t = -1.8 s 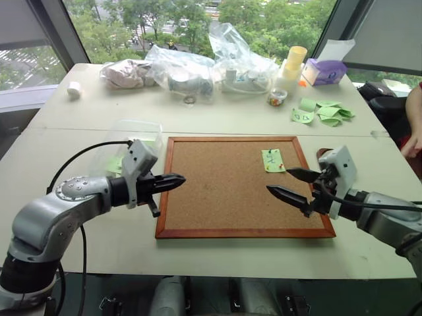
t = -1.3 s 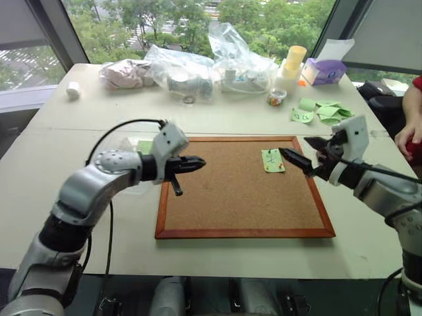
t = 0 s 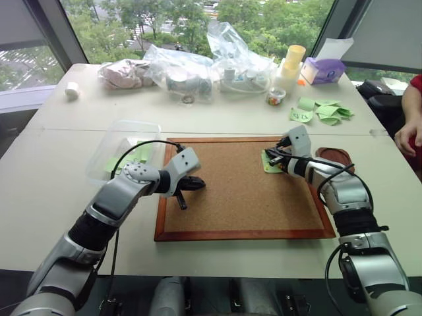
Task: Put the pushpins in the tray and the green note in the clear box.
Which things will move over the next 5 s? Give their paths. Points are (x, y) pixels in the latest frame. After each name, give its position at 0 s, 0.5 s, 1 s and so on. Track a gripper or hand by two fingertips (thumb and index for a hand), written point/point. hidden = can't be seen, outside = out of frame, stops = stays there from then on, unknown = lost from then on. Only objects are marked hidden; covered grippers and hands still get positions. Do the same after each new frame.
green pushpin: (268, 152) (269, 149) (271, 145) (274, 140) (300, 150) (326, 159) hidden hidden hidden hidden (332, 158)
left gripper: (206, 186)/(204, 183) (206, 186)/(204, 183) (206, 186)/(205, 183) (207, 186)/(206, 184) (206, 187)/(205, 184) (205, 188)/(204, 185) (204, 188)/(203, 185) (204, 188)/(202, 185) (197, 186)/(196, 182) stops
right gripper: (266, 151)/(270, 149) (267, 148)/(271, 146) (268, 145)/(272, 143) (272, 140)/(274, 138) (298, 149)/(301, 147) (325, 159)/(328, 157) (324, 153)/(341, 152) (326, 152)/(351, 156) (286, 158)/(310, 151) (276, 161)/(287, 156) (280, 157)/(283, 155)
human hand: (417, 144)/(413, 155) (409, 141)/(407, 150) (398, 136)/(400, 144) (388, 132)/(393, 138) (386, 130)/(391, 137) (384, 128)/(389, 135) (383, 127)/(388, 135) outside outside outside outside

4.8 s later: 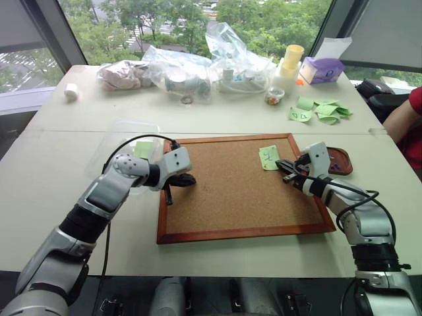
green paper note: (270, 158) (268, 156) (268, 156) (268, 156) (268, 156) (268, 156) (268, 156) (268, 155) (272, 148) (284, 127) (284, 116)
green pushpin: (332, 158) hidden hidden hidden (323, 157) hidden (324, 157) (323, 157) (322, 156) hidden hidden
red pushpin: (278, 163) (289, 150) (321, 147) (331, 159) (329, 162) (330, 161) (331, 161) (330, 161) (330, 161) hidden hidden
yellow pushpin: (265, 165) (265, 165) (266, 165) (266, 165) (266, 165) (266, 165) (266, 164) (265, 163) (267, 157) (276, 139) (275, 129)
left gripper: (196, 183)/(194, 180) (194, 183)/(193, 180) (195, 183)/(193, 180) (195, 183)/(194, 180) (195, 183)/(194, 180) (195, 183)/(194, 180) (196, 183)/(194, 181) (196, 184)/(194, 181) (200, 180)/(198, 176) (227, 155)/(222, 146) (267, 115)/(262, 115)
right gripper: (276, 163)/(279, 160) (287, 149)/(289, 147) (320, 147)/(323, 145) (329, 156)/(335, 154) (319, 151)/(338, 148) (284, 151)/(310, 141) (253, 167)/(271, 158) (262, 163)/(265, 161) (265, 156)/(268, 154) (273, 138)/(276, 136) (272, 128)/(275, 126)

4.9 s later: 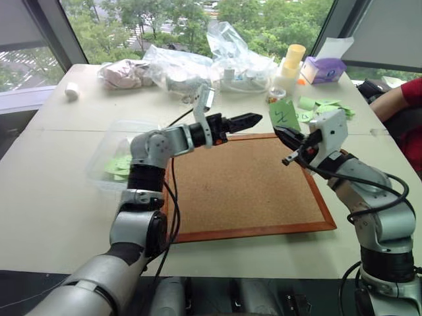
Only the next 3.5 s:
green paper note: (284, 116) (282, 116) (277, 115) (260, 125) (241, 156) (231, 156) (220, 138) (147, 136)
yellow pushpin: (276, 129) (272, 129) (269, 128) (269, 122) (328, 151) (334, 153) (336, 152) (343, 154)
left gripper: (262, 117)/(258, 116) (287, 110)/(278, 109) (281, 114)/(278, 113) (264, 122)/(262, 121) (247, 157)/(245, 154) (237, 156)/(235, 153) (225, 137)/(223, 135) (149, 137)/(147, 135)
right gripper: (273, 128)/(276, 126) (270, 128)/(272, 126) (266, 127)/(269, 125) (266, 122)/(270, 120) (326, 151)/(329, 149) (320, 148)/(343, 150) (317, 127)/(345, 127) (247, 176)/(261, 154)

